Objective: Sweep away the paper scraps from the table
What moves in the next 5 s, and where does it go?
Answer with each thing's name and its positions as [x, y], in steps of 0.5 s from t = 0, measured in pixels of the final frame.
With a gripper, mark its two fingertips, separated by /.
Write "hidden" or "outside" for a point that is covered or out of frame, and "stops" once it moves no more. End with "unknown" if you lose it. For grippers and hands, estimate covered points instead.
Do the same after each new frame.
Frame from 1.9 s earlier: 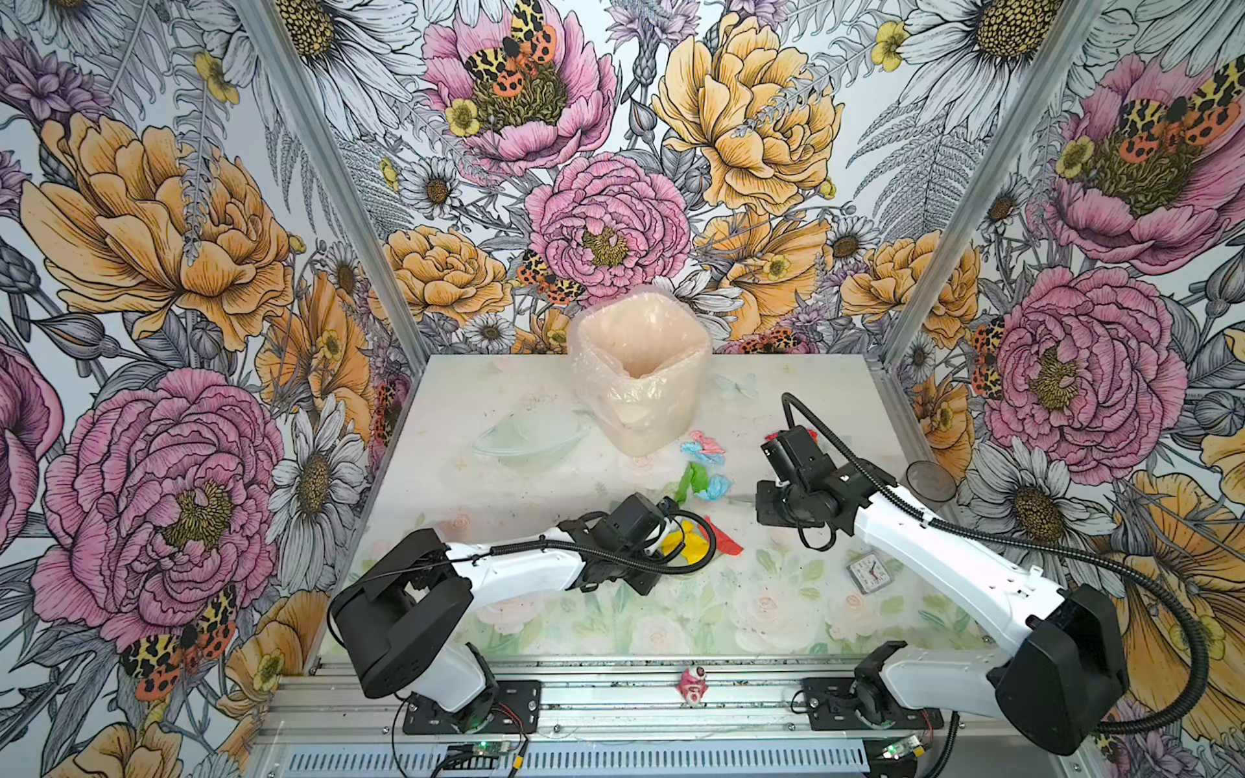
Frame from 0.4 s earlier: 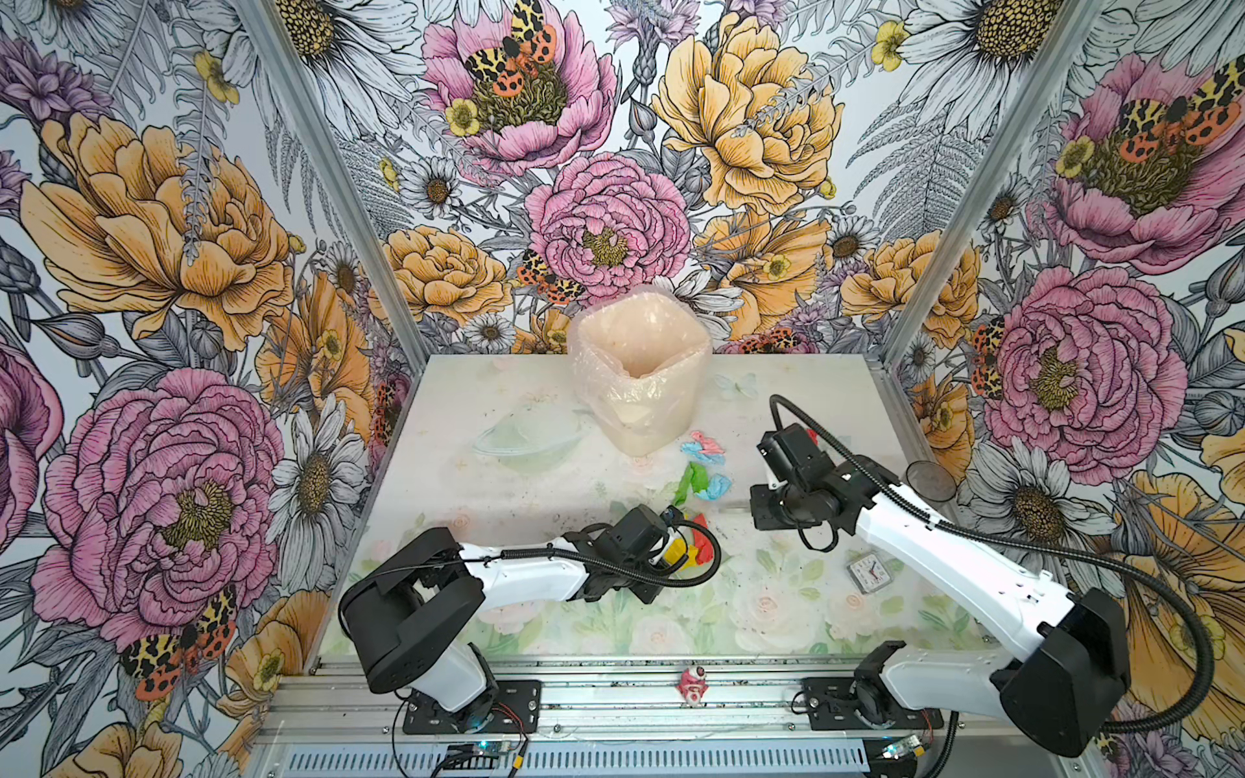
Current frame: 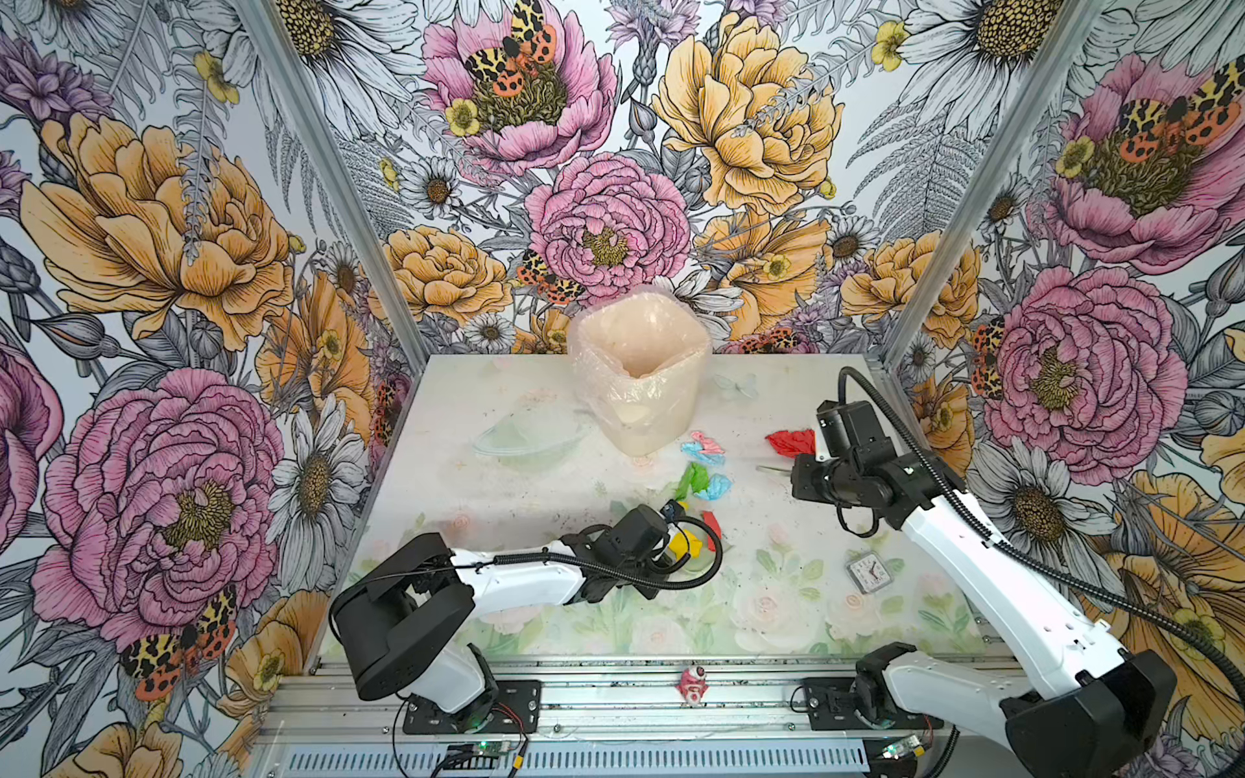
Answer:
light green dustpan: [685, 543] [685, 543] [685, 543] [685, 543] [683, 544] [688, 524] [688, 442] [664, 339] [647, 305] [640, 320] [639, 322]
small hand brush: [784, 473] [782, 477] [735, 513] [727, 517] [752, 495] [781, 469] [800, 445] [793, 440] stops
yellow paper scrap: [681, 545] [681, 545] [679, 547] [677, 546] [680, 545] [682, 524] [675, 441] [654, 341] [643, 311] [639, 329] [644, 340]
red paper scrap: [710, 529] [710, 529] [710, 533] [704, 542] [702, 539] [704, 519] [701, 440] [678, 337] [661, 305] [650, 328] [652, 340]
robot's left gripper: [662, 559]/[668, 565] [660, 560]/[666, 566] [660, 562]/[667, 568] [660, 562]/[667, 568] [662, 563]/[668, 570] [662, 547]/[669, 553] [660, 481]/[668, 488] [624, 357]/[633, 362] [623, 323]/[632, 328] [609, 336]/[616, 342] [611, 337]/[616, 345]
robot's right gripper: [795, 478]/[805, 479] [793, 486]/[803, 488] [747, 516]/[756, 516] [728, 534]/[737, 532] [752, 508]/[761, 507] [792, 480]/[802, 481] [814, 454]/[824, 456] [801, 444]/[810, 446] stops

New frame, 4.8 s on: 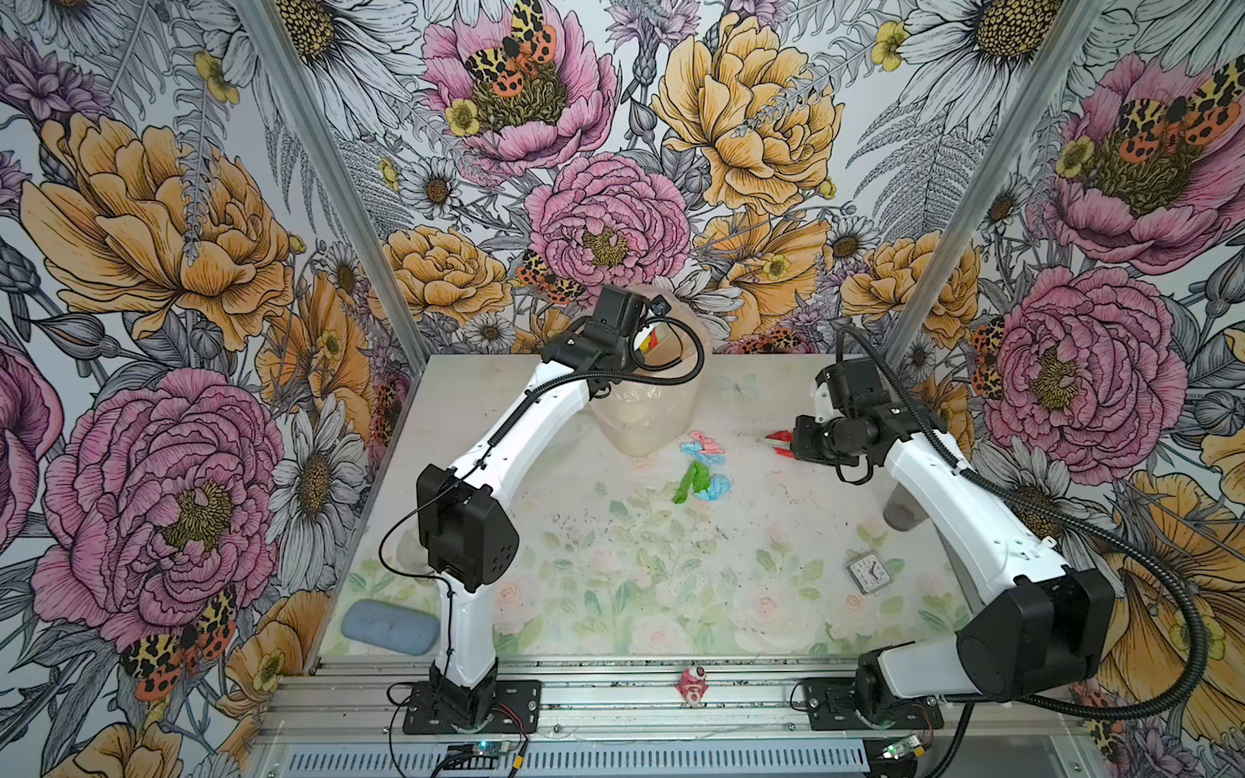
light green dustpan: [642, 327] [635, 315] [629, 303] [623, 296] [618, 345] [621, 422] [636, 436] [650, 447] [660, 468] [672, 501] [681, 530]
small hand brush: [788, 440] [790, 444] [792, 449] [768, 450] [715, 459] [702, 477] [718, 480] [725, 468] [725, 448] [737, 446] [732, 457]
robot's left gripper: [611, 337]/[617, 344] [602, 337]/[607, 345] [597, 330]/[601, 338] [587, 287]/[595, 295] [590, 405]/[599, 411] [589, 460]/[598, 465] [606, 469]/[614, 474] [617, 478]/[625, 484] [626, 494]/[634, 500] [638, 520]/[645, 526] [648, 549]/[654, 556]
robot's right gripper: [795, 447]/[804, 448] [799, 449]/[809, 451] [803, 458]/[813, 460] [789, 454]/[799, 456] [717, 459]/[726, 458] [714, 477]/[722, 475] [733, 479]/[742, 477] [743, 467]/[752, 466] [742, 449]/[751, 448] [751, 451]/[760, 451] [747, 462]/[757, 462]

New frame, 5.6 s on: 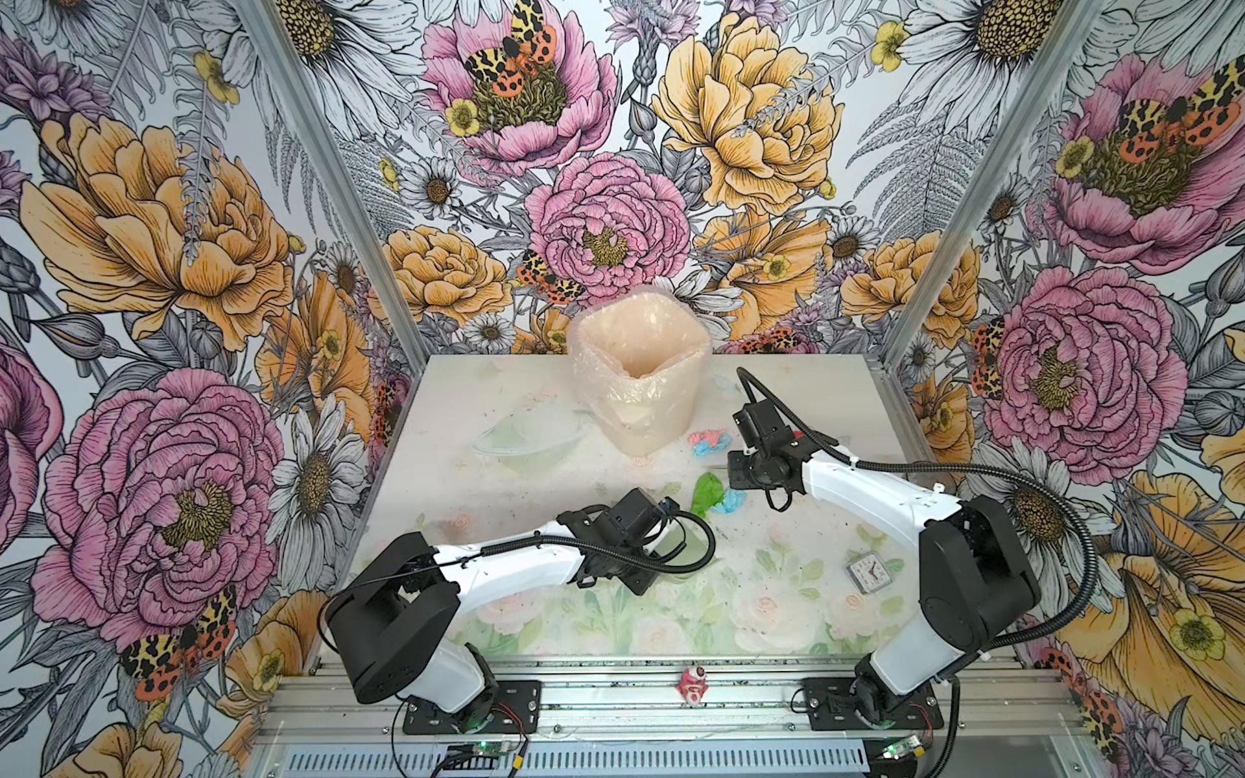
light green dustpan: [681, 533] [689, 526] [694, 527] [696, 529] [698, 529] [699, 530] [705, 523] [721, 460] [701, 371] [666, 325] [645, 314]
small hand brush: [726, 469] [716, 488] [714, 490] [753, 488] [731, 508] [760, 491] [791, 470] [821, 443] stops
green paper scrap: [706, 494] [711, 512] [706, 517] [708, 519] [689, 525] [689, 527] [694, 521] [712, 464] [691, 376] [659, 330] hidden
light blue paper scrap: [729, 500] [731, 506] [731, 510] [731, 510] [712, 519] [710, 524] [714, 517] [733, 450] [710, 367] [674, 323] hidden
robot's left gripper: [648, 565]/[655, 571] [653, 552]/[659, 557] [660, 552]/[667, 557] [664, 554]/[671, 559] [670, 554]/[676, 560] [674, 551]/[680, 556] [678, 548]/[685, 554] [695, 483]/[702, 490] [670, 380]/[678, 387] [635, 335]/[643, 340] [601, 331]/[608, 338]
robot's right gripper: [739, 472]/[748, 472] [730, 493]/[739, 491] [726, 492]/[735, 490] [778, 490]/[788, 490] [751, 511]/[760, 509] [754, 523]/[763, 521] [805, 469]/[816, 470] [837, 449]/[847, 451] stops

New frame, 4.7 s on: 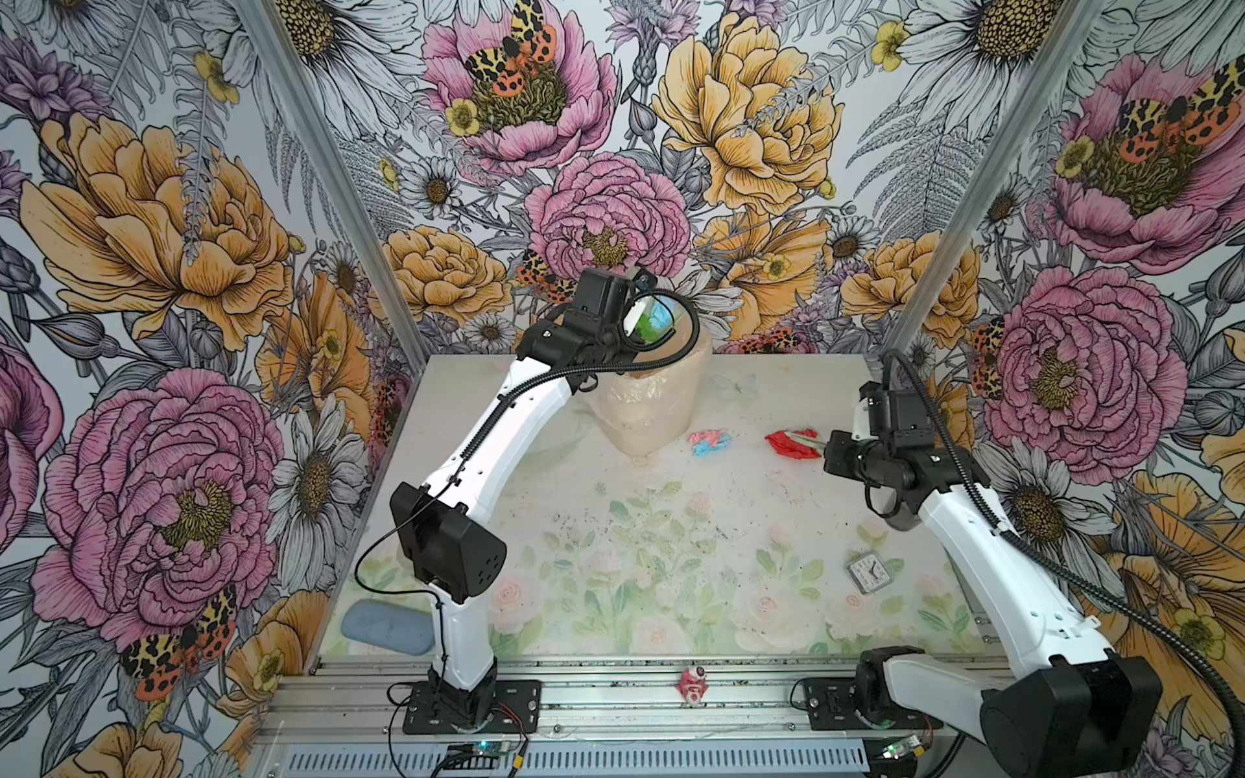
light green dustpan: [652, 317] [640, 311] [634, 311] [631, 311] [628, 301] [634, 295] [673, 377] [681, 463] [685, 498] [687, 510] [687, 512]
small hand brush: [811, 443] [811, 443] [813, 445] [813, 445] [807, 443] [793, 428] [761, 410] [749, 403] [735, 408] [724, 426] [718, 444]
robot's left gripper: [618, 330]/[625, 336] [592, 322]/[598, 330] [589, 319]/[593, 328] [588, 314]/[589, 324] [587, 304]/[588, 314] [607, 296]/[613, 305] [637, 398]/[645, 405] [650, 485]/[657, 491] [658, 521]/[665, 526] [662, 536]/[669, 540] [661, 532]/[668, 535]
robot's right gripper: [828, 451]/[837, 454] [828, 452]/[838, 455] [830, 457]/[840, 459] [831, 456]/[840, 458] [826, 457]/[835, 459] [794, 433]/[803, 435] [773, 418]/[782, 420] [757, 410]/[765, 412] [744, 415]/[752, 417] [733, 427]/[741, 427] [727, 451]/[735, 451]

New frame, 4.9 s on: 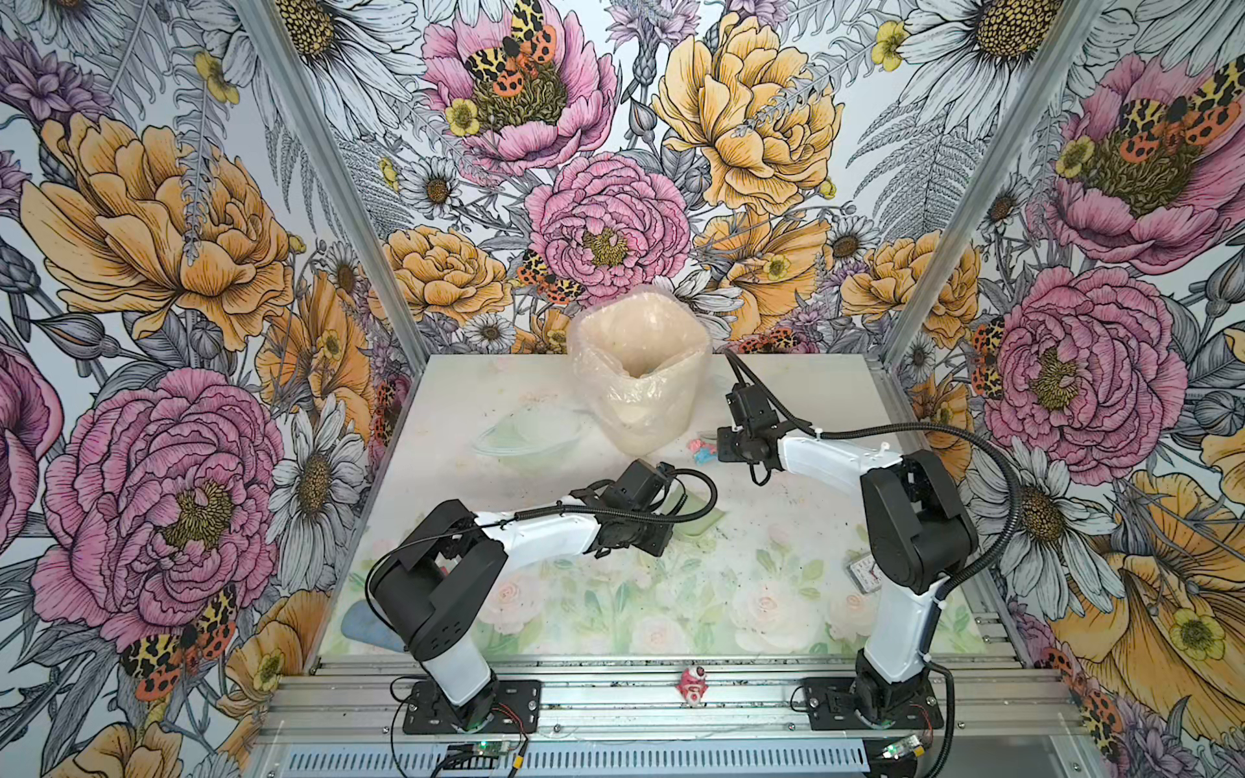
light green dustpan: [687, 512] [690, 514] [694, 516] [696, 517] [712, 466] [700, 375] [676, 316] [670, 310] [672, 300] [674, 288] [672, 284]
small hand brush: [716, 442] [724, 454] [733, 467] [755, 463] [787, 442] stops
pink and blue paper scrap: [706, 451] [707, 477] [707, 503] [708, 523] [722, 470] [710, 383] [683, 323] [668, 317] [660, 305] [657, 294] [653, 295]
robot's left gripper: [662, 532]/[669, 536] [662, 534]/[669, 537] [666, 534]/[673, 537] [676, 537]/[683, 541] [684, 495]/[691, 500] [665, 410]/[674, 414] [653, 345]/[662, 347] [658, 346]/[665, 344] [650, 332]/[655, 328] stops
robot's right gripper: [728, 444]/[736, 444] [724, 484]/[733, 482] [720, 515]/[728, 513] [761, 473]/[770, 474] [807, 442]/[817, 444] [808, 445]/[818, 447] [807, 449]/[817, 451] stops

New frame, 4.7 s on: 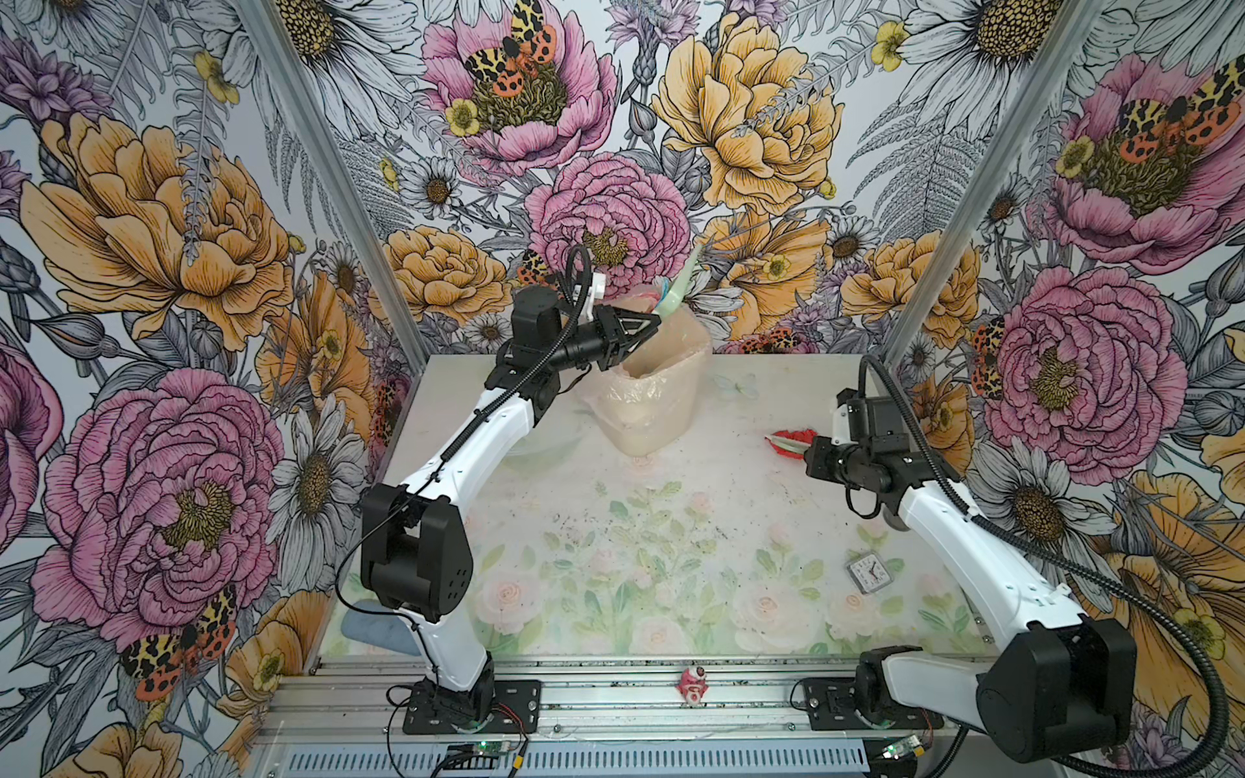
light green dustpan: [675, 286] [671, 282] [666, 279] [664, 274] [667, 271] [688, 314] [695, 373] [699, 421] [705, 452] [708, 471] [712, 478]
small hand brush: [796, 445] [796, 445] [796, 445] [794, 447] [794, 446] [797, 425] [801, 416] stops
robot's left gripper: [656, 326]/[659, 321] [658, 318]/[658, 312] [658, 321]/[656, 314] [656, 317]/[653, 310] [657, 319]/[655, 312] [669, 347]/[675, 344] [670, 408]/[679, 409] [672, 452]/[681, 456] [679, 487]/[688, 491] [680, 493]/[688, 498] [677, 497]/[685, 501]
robot's right gripper: [807, 456]/[816, 458] [807, 456]/[816, 458] [807, 456]/[816, 458] [805, 457]/[814, 459] [805, 457]/[814, 459] [805, 434]/[814, 436] [807, 419]/[816, 422] [814, 416]/[823, 419] stops

